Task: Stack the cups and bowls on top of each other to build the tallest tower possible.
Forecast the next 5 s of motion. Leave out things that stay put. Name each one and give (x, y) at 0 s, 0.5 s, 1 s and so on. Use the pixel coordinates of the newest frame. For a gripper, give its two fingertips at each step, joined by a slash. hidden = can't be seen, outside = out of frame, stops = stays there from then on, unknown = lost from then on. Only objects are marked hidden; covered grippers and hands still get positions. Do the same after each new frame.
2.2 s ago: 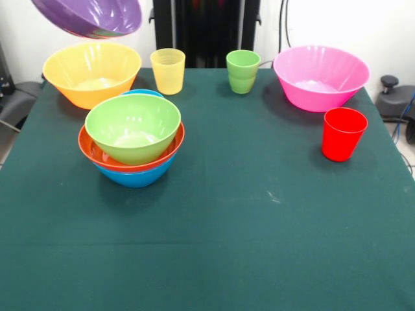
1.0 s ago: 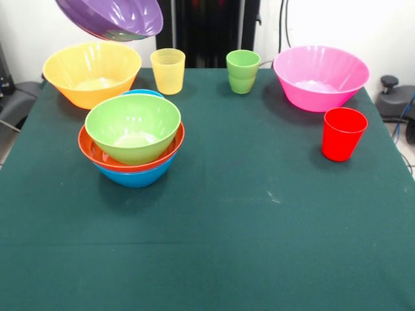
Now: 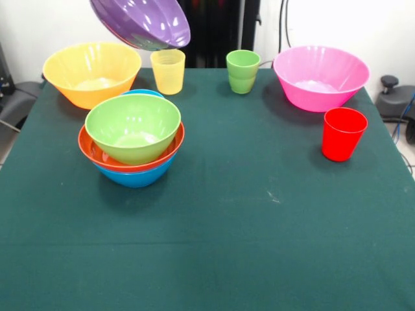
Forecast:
purple bowl: (140, 16) (142, 16) (142, 15) (147, 13) (158, 12) (131, 81) (123, 112) (128, 112) stops
gripper: outside outside outside outside outside outside outside outside outside (47, 25)/(19, 27) (51, 57)/(24, 58)

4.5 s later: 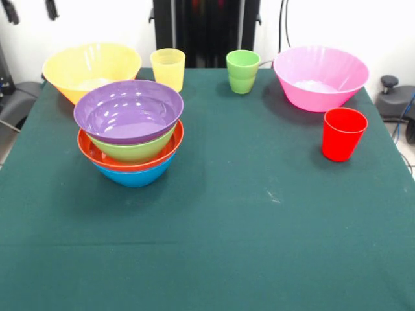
gripper: (46, 26)/(17, 29) (52, 58)/(26, 59) (78, 59)/(53, 62) (77, 59)/(52, 61) (73, 58)/(48, 60) (71, 57)/(46, 60) (67, 57)/(43, 59) (68, 57)/(43, 59) (70, 66)/(46, 68) (73, 79)/(51, 83) (68, 79)/(46, 83)

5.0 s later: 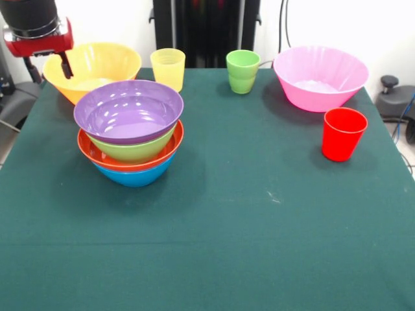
gripper: (71, 81)/(48, 84) (63, 80)/(40, 84) (68, 84)/(44, 88) (72, 87)/(49, 91) (72, 94)/(49, 99) (72, 109)/(50, 114) (79, 98)/(58, 103) (72, 74)/(49, 80) (60, 71)/(36, 76) (66, 91)/(41, 97) (73, 56)/(49, 61)

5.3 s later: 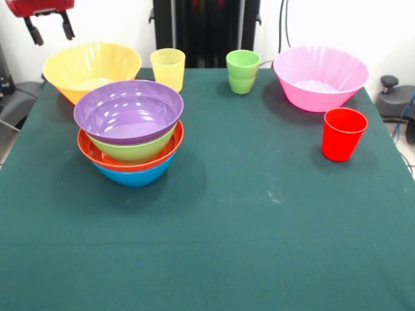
gripper: (70, 40)/(47, 44) (65, 43)/(43, 46) (67, 48)/(45, 51) (71, 52)/(50, 56) (72, 56)/(52, 59) (75, 59)/(57, 63) (79, 62)/(60, 67) (75, 57)/(56, 63) (70, 54)/(52, 60) (63, 56)/(44, 62) (51, 58)/(31, 62)

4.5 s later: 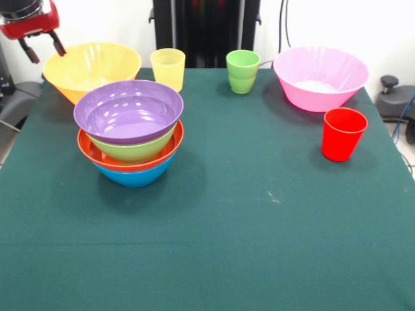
yellow bowl: (92, 74) (92, 74) (92, 74) (92, 74) (92, 74) (92, 74) (92, 74) (92, 74) (101, 69) stops
gripper: (63, 56)/(44, 62) (51, 58)/(31, 62) (41, 64)/(20, 67) (34, 78)/(12, 81) (45, 75)/(23, 78) (42, 62)/(20, 65) (53, 70)/(31, 73) (66, 84)/(45, 88) (85, 99)/(67, 103) stops

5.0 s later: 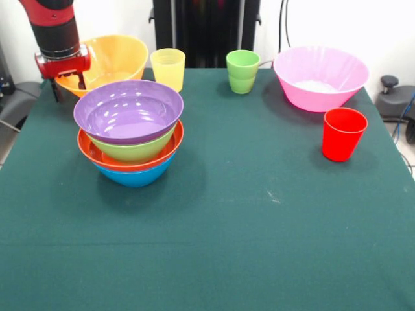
yellow bowl: (102, 70) (102, 71) (102, 72) (103, 73) (109, 74) (107, 73) (101, 70) (98, 55) (93, 51) (94, 48) (89, 37)
yellow cup: (168, 71) (168, 71) (168, 71) (169, 71) (193, 68) (204, 64) stops
gripper: (84, 98)/(67, 102) (85, 96)/(67, 100) (85, 92)/(67, 96) (85, 85)/(67, 90) (73, 76)/(73, 76) (70, 75)/(70, 75) (62, 67)/(62, 67) (54, 46)/(54, 46) (47, 45)/(47, 45) (48, 41)/(48, 41) (40, 24)/(40, 24)

